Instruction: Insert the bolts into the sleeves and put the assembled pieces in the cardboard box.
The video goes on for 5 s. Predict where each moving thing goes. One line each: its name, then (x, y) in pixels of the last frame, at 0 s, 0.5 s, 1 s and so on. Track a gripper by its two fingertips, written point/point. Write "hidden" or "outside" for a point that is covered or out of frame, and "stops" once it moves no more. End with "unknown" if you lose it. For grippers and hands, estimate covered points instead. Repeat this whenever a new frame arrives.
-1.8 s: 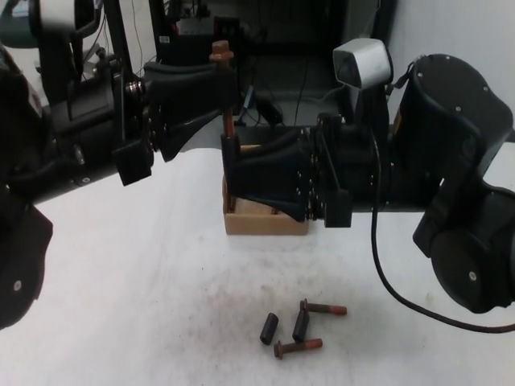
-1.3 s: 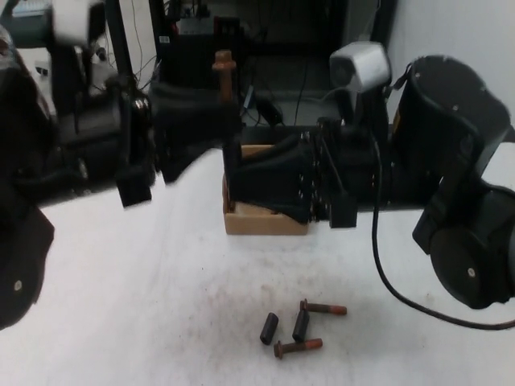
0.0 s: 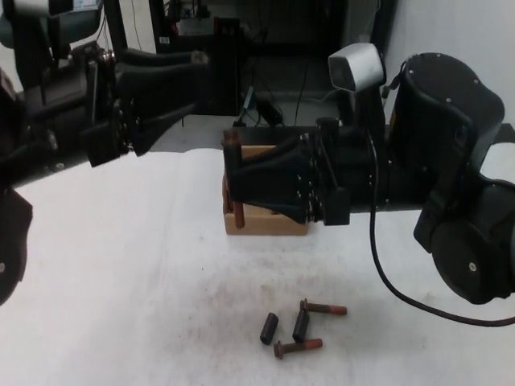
rusty bolt: (236, 179) (263, 141) (281, 118) (271, 154) (267, 184) (260, 196) stops
black sleeve: (234, 170) (262, 134) (281, 112) (270, 149) (266, 178) (259, 190) stops
left gripper: (209, 87)/(205, 70) (186, 99)/(182, 88) (166, 115)/(162, 109) (162, 146)/(158, 138) (164, 163)/(160, 156) (164, 164)/(160, 156) (172, 177)/(168, 169) (212, 248)/(209, 240) (244, 291)/(244, 284) (247, 285)/(262, 286) (239, 293)/(266, 299)
right gripper: (230, 184)/(233, 171) (257, 143)/(262, 131) (275, 116)/(283, 106) (266, 152)/(276, 147) (263, 175)/(278, 172) (264, 184)/(284, 182) (282, 203)/(297, 201) (325, 179)/(334, 172) (361, 202)/(364, 191) (377, 261)/(376, 248) (382, 263)/(381, 249)

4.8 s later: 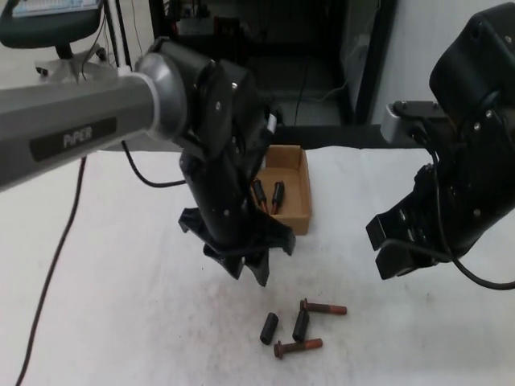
black sleeve: (270, 329) (270, 329) (270, 329) (270, 329) (270, 329) (270, 329) (270, 329) (270, 329) (270, 329) (262, 299) (248, 211)
left gripper: (237, 278)/(264, 285) (243, 316)/(270, 320) (247, 333)/(272, 341) (250, 333)/(274, 345) (254, 329)/(276, 341) (256, 329)/(277, 340) (258, 330)/(277, 340) (258, 333)/(276, 342) (258, 335)/(274, 343) (255, 308)/(268, 313) (242, 219)/(254, 223)
right gripper: (379, 266)/(378, 253) (385, 258)/(385, 244) (388, 256)/(387, 242) (389, 257)/(388, 244) (389, 258)/(389, 244) (389, 258)/(389, 244) (389, 258)/(389, 244) (389, 258)/(389, 244) (389, 258)/(389, 244) (389, 250)/(388, 237) (387, 228)/(385, 215)

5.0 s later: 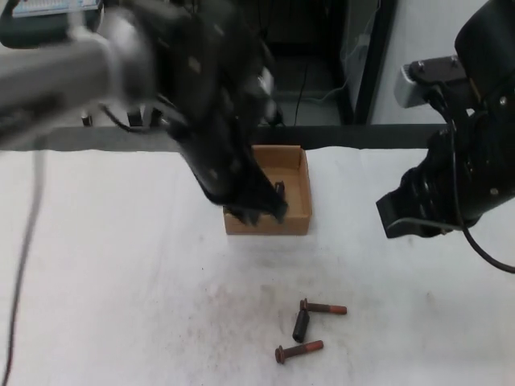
black sleeve: (248, 211) (209, 213) (177, 197) (158, 190) (154, 189) (153, 199) (153, 215) stops
left gripper: (242, 219)/(254, 223) (218, 227)/(222, 216) (191, 204)/(188, 195) (173, 194)/(169, 186) (169, 193)/(165, 185) (169, 203)/(165, 195) (168, 221)/(165, 212) stops
right gripper: (387, 228)/(385, 215) (362, 259)/(357, 247) (339, 287)/(332, 275) (329, 293)/(322, 282) (326, 302)/(316, 285) (323, 316)/(322, 292) (319, 323)/(317, 299) (316, 324)/(315, 301) (323, 319)/(322, 300) (321, 319)/(320, 301) (314, 316)/(314, 299)

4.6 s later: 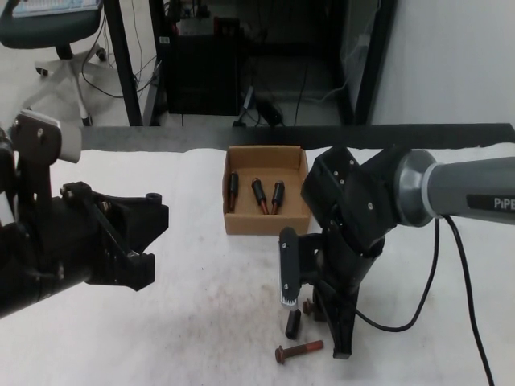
black sleeve: (153, 215) (153, 215) (154, 216) (164, 207) (196, 168) (242, 184) (246, 169) (246, 165) (248, 165) (246, 155) (245, 148)
rusty bolt: (325, 308) (320, 305) (307, 275) (268, 135) (263, 36) (268, 46) (257, 60) (252, 78) (250, 97) (244, 113) (244, 135)
left gripper: (168, 221)/(165, 212) (168, 221)/(165, 212) (169, 222)/(166, 213) (180, 214)/(176, 205) (210, 176)/(206, 165) (255, 191)/(251, 179) (259, 174)/(255, 163) (259, 170)/(255, 159) (260, 170)/(257, 158) (261, 160)/(257, 149) (260, 154)/(256, 143)
right gripper: (319, 319)/(319, 302) (313, 315)/(313, 299) (299, 281)/(300, 267) (262, 129)/(265, 118) (259, 18)/(263, 8) (264, 27)/(267, 16) (252, 47)/(255, 35) (245, 68)/(249, 55) (244, 86)/(247, 72) (238, 103)/(240, 88) (240, 105)/(240, 87)

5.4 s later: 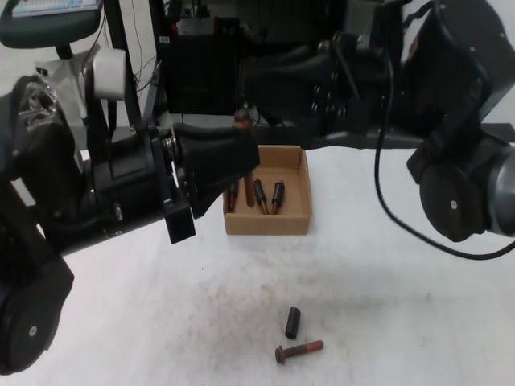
black sleeve: (245, 150) (224, 156) (217, 157) (257, 140) (255, 163) (253, 185) (253, 190) stops
rusty bolt: (246, 158) (224, 164) (217, 163) (256, 146) (253, 167) (251, 187) (250, 191) stops
left gripper: (259, 155)/(255, 144) (238, 161)/(232, 152) (230, 160)/(222, 153) (267, 141)/(255, 135) (269, 149)/(255, 145) (271, 157)/(254, 155) (241, 174)/(226, 167) (187, 209)/(179, 195) (178, 223)/(172, 210) (181, 232)/(175, 222) (184, 242)/(177, 234)
right gripper: (242, 89)/(241, 71) (264, 97)/(264, 84) (287, 108)/(288, 98) (315, 127)/(315, 116) (334, 139)/(333, 127) (354, 150)/(351, 139) (352, 188)/(348, 176) (341, 240)/(334, 228) (330, 281)/(325, 265) (319, 318)/(317, 298) (309, 355)/(309, 331)

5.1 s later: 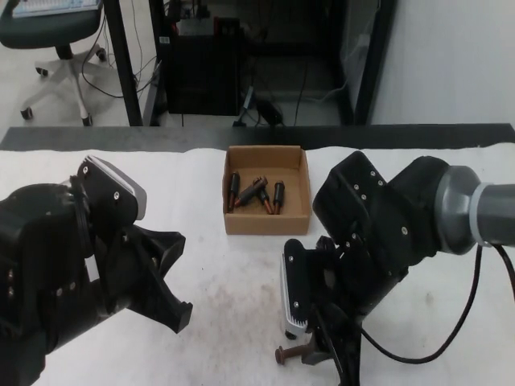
rusty bolt: (299, 351) (299, 351) (298, 351) (296, 351) (294, 353) (291, 352) (318, 267) (368, 153) (412, 136) (418, 134) (418, 134)
left gripper: (184, 244)/(178, 236) (184, 242)/(178, 235) (184, 242)/(178, 235) (184, 242)/(178, 235) (184, 242)/(178, 235) (184, 242)/(178, 235) (200, 235)/(195, 227) (235, 218)/(232, 208) (293, 200)/(291, 187) (306, 233)/(306, 220) (294, 271)/(304, 266)
right gripper: (307, 363)/(307, 338) (309, 369)/(309, 343) (303, 374)/(302, 345) (295, 372)/(293, 344) (290, 370)/(288, 346) (285, 362)/(284, 345) (310, 275)/(309, 260) (357, 158)/(358, 145) (404, 137)/(408, 127) (410, 137)/(414, 126) (410, 137)/(414, 126)

